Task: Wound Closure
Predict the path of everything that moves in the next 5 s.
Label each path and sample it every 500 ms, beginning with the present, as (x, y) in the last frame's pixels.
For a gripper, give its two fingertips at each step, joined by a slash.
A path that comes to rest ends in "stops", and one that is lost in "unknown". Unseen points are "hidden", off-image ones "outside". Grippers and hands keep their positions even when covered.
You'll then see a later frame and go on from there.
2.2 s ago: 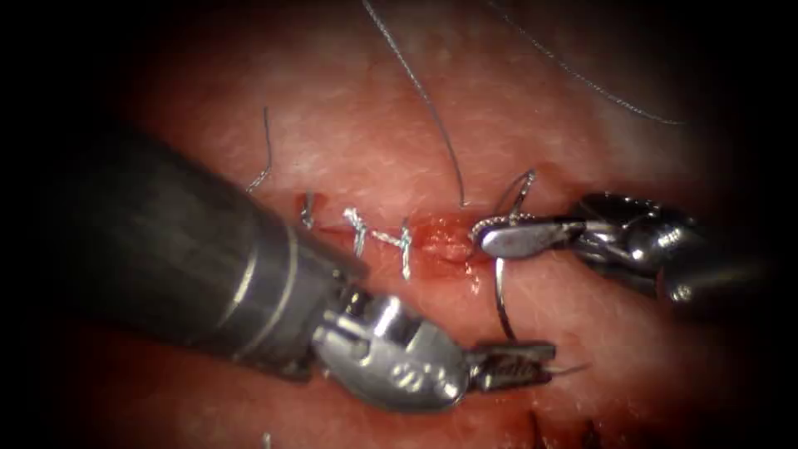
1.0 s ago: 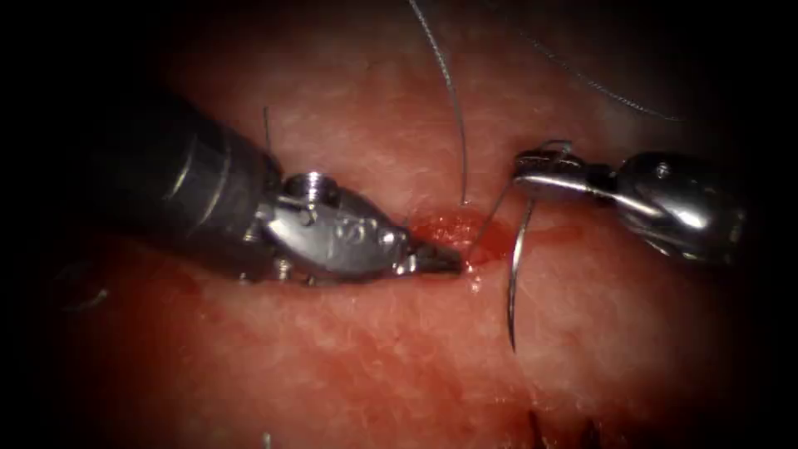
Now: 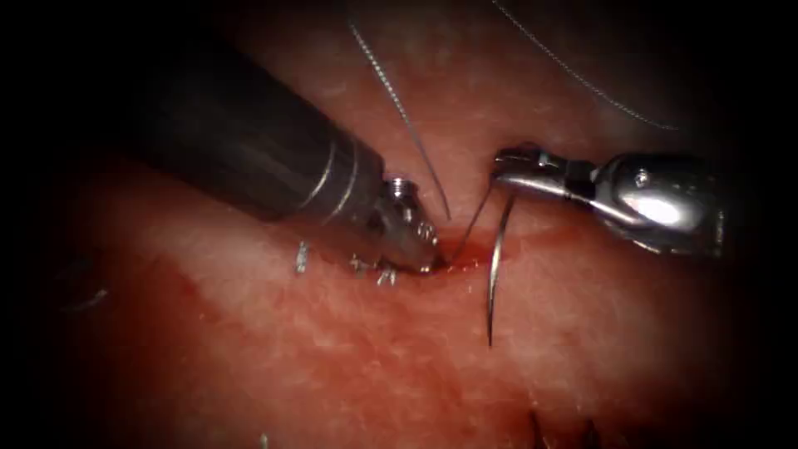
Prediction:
curved suture needle: (499, 253) (465, 224) (469, 218) (450, 243) (450, 249) (459, 241) (467, 229) (468, 229) (465, 232) (466, 228) (454, 228)
long blue suture thread: (418, 112) (415, 118) (418, 118) (411, 118) (413, 118) (421, 118) (427, 114) (433, 111) (437, 110) stops
left gripper: (444, 262)/(439, 269) (439, 282)/(433, 289) (438, 286)/(433, 297) (443, 259)/(433, 306) (436, 269)/(430, 322) (436, 314)/(437, 368) (468, 333)/(472, 378) (457, 347)/(461, 389) (452, 345)/(456, 384) stops
right gripper: (494, 158)/(493, 178) (461, 137)/(454, 161) (460, 136)/(454, 160) (440, 175)/(436, 196) (438, 198)/(433, 218) (446, 190)/(442, 212) (456, 169)/(452, 193) (459, 165)/(455, 190) (456, 163)/(453, 188) (460, 153)/(458, 177) (439, 150)/(436, 173)

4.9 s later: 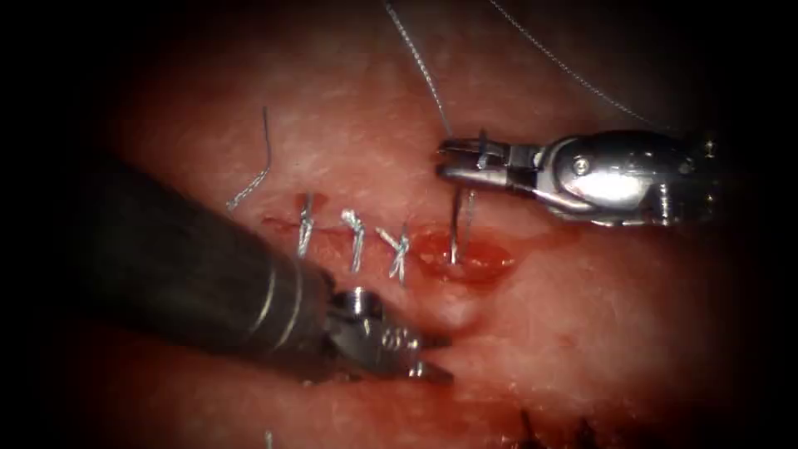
curved suture needle: (454, 227) (452, 236) (457, 293) (456, 304) (456, 266) (455, 262) (457, 277) (469, 341) (481, 405) (435, 385) (426, 374)
long blue suture thread: (443, 110) (438, 110) (444, 113) (440, 118) (427, 125) (414, 136) (407, 142) (414, 136) (422, 129) stops
left gripper: (451, 342)/(454, 379) (450, 343)/(453, 379) (442, 337)/(443, 373) (439, 323)/(438, 370) (454, 315)/(451, 374) (478, 321)/(477, 357) (495, 339)/(496, 357) (496, 391)/(494, 400) (496, 442)/(493, 443) (463, 447)/(457, 447) (460, 444)/(453, 447)
right gripper: (440, 147)/(438, 172) (430, 165)/(428, 182) (428, 224)/(424, 261) (471, 227)/(468, 287) (539, 195)/(538, 252) (530, 196)/(528, 252) (522, 199)/(520, 254) (518, 206)/(517, 262) (513, 212)/(513, 271) (488, 251)/(493, 324) (435, 273)/(439, 331)

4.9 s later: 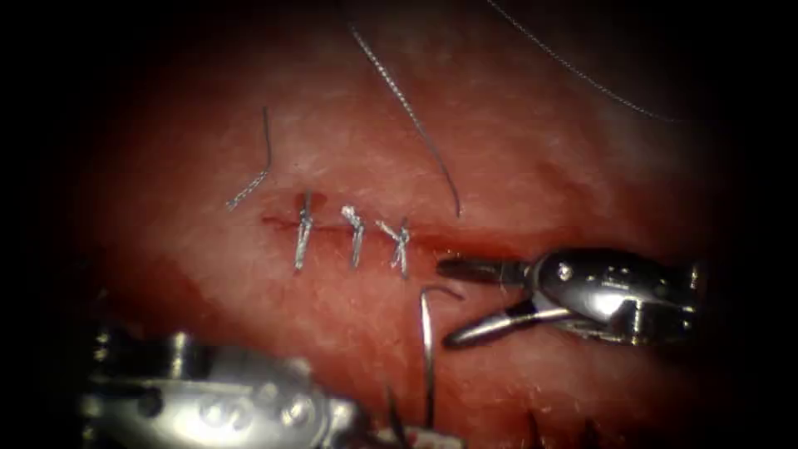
curved suture needle: (426, 372) (425, 380) (363, 344) (237, 221) (222, 209) (206, 198) (191, 187) (175, 179) (162, 168) (160, 146) (158, 125)
long blue suture thread: (420, 128) (439, 128) (448, 137) (405, 162) (400, 172) (396, 181) (392, 188) (389, 191) (381, 196) (352, 208) (323, 221)
left gripper: (466, 443)/(459, 447) (444, 447)/(436, 447) (397, 435)/(388, 447) (257, 283)/(253, 321) (241, 273)/(237, 311) (224, 263)/(221, 302) (207, 252)/(204, 292) (188, 240)/(186, 279) (173, 225)/(171, 261) (171, 195)/(170, 227) (170, 165)/(170, 193)
right gripper: (438, 267)/(444, 343) (426, 289)/(426, 299) (451, 278)/(450, 291) (415, 272)/(401, 363) (425, 291)/(416, 351) (434, 309)/(430, 339) (443, 311)/(439, 335) (450, 288)/(440, 343) (453, 273)/(438, 355) (444, 293)/(429, 382) (435, 313)/(419, 410)

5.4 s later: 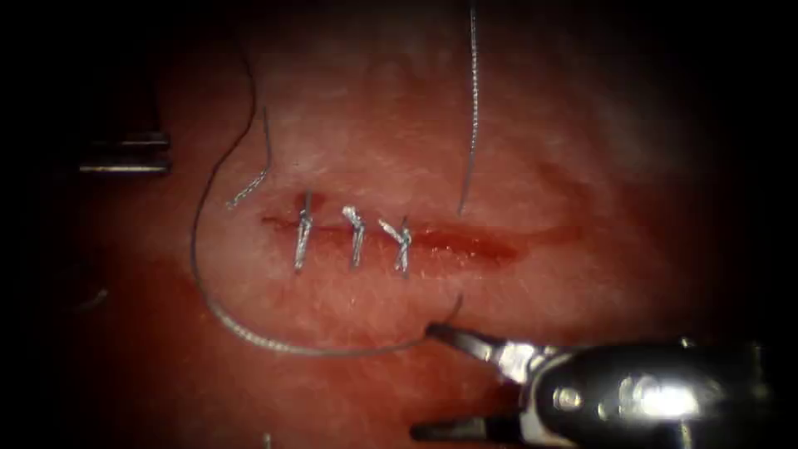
curved suture needle: (157, 107) (158, 108) (158, 109) (158, 110) (159, 110) (161, 112) (161, 113) (163, 117) (190, 132) (207, 142) (219, 149)
long blue suture thread: (299, 231) (301, 246) (304, 262) (303, 277) (303, 271) (340, 215) (313, 262) (231, 324) (243, 318) (243, 310) (243, 306)
left gripper: (168, 141)/(170, 166) (170, 143)/(171, 168) (171, 145)/(172, 170) (172, 146)/(173, 172) (173, 146)/(173, 171) (177, 147)/(179, 174) (179, 149)/(180, 175) (182, 153)/(185, 180) (214, 170)/(216, 196) (235, 182)/(236, 208) (247, 191)/(249, 217)
right gripper: (428, 329)/(411, 432) (412, 368)/(401, 438) (397, 407)/(390, 444) (398, 410)/(393, 438) (452, 300)/(439, 376) (443, 320)/(440, 332) (416, 388)/(411, 413) (421, 362)/(411, 447) (557, 267)/(537, 359) (507, 200)/(481, 270) (466, 171)/(446, 209)

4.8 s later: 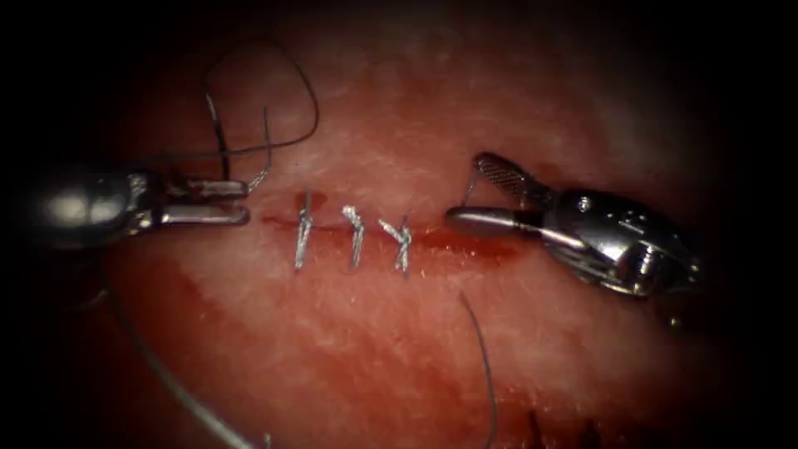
curved suture needle: (218, 148) (219, 150) (224, 253) (222, 252) (222, 252) (222, 252) (222, 252) (222, 252) (222, 252) (228, 255) (236, 258)
long blue suture thread: (243, 306) (243, 306) (243, 299) (221, 306) (220, 306) (224, 306) (214, 306) (214, 306) (218, 306) (252, 294) (295, 280)
left gripper: (247, 190)/(248, 216) (247, 192)/(249, 218) (236, 172)/(239, 268) (128, 171)/(132, 298) (119, 193)/(123, 279) (173, 213)/(174, 242) (136, 166)/(153, 229) (114, 143)/(145, 225) (100, 131)/(145, 221) (173, 142)/(204, 208) (269, 159)/(279, 192)
right gripper: (478, 160)/(446, 216) (449, 187)/(445, 200) (480, 126)/(443, 188) (492, 122)/(458, 180) (494, 123)/(460, 182) (494, 124)/(459, 183) (495, 126)/(459, 184) (493, 126)/(458, 185) (492, 127)/(458, 186) (480, 137)/(448, 200) (466, 149)/(435, 217)

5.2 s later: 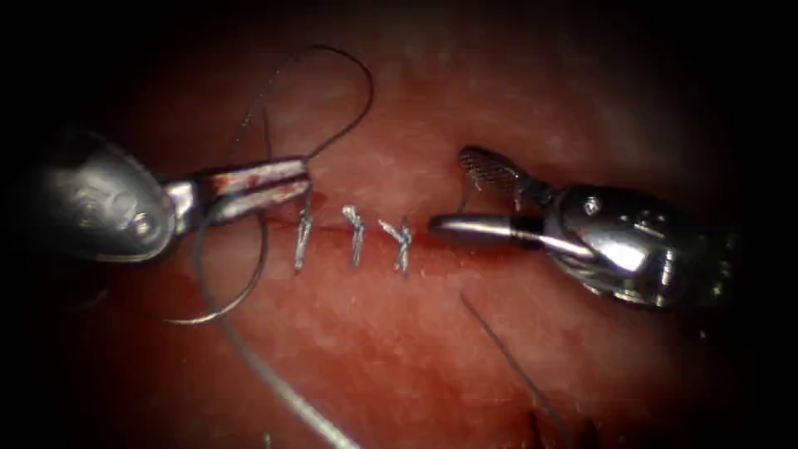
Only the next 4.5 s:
curved suture needle: (239, 259) (245, 257) (251, 261) (255, 269) (251, 270) (243, 268) (237, 267) (235, 267) (239, 267) (243, 269)
long blue suture thread: (312, 274) (370, 239) (400, 228) (413, 228) (438, 214) (425, 235) (403, 250) (400, 246) (433, 231) (440, 231)
left gripper: (307, 166)/(309, 186) (396, 128)/(399, 145) (447, 118)/(450, 133) (434, 165)/(436, 178) (407, 216)/(409, 230) (373, 242)/(376, 256) (339, 223)/(343, 240) (380, 142)/(385, 162) (465, 112)/(469, 129) (454, 144)/(456, 160)
right gripper: (460, 153)/(430, 224) (392, 248)/(380, 285) (335, 294)/(334, 311) (317, 243)/(314, 262) (348, 178)/(333, 208) (407, 147)/(366, 203) (428, 151)/(377, 226) (386, 211)/(353, 291) (356, 242)/(339, 330) (351, 228)/(343, 327)

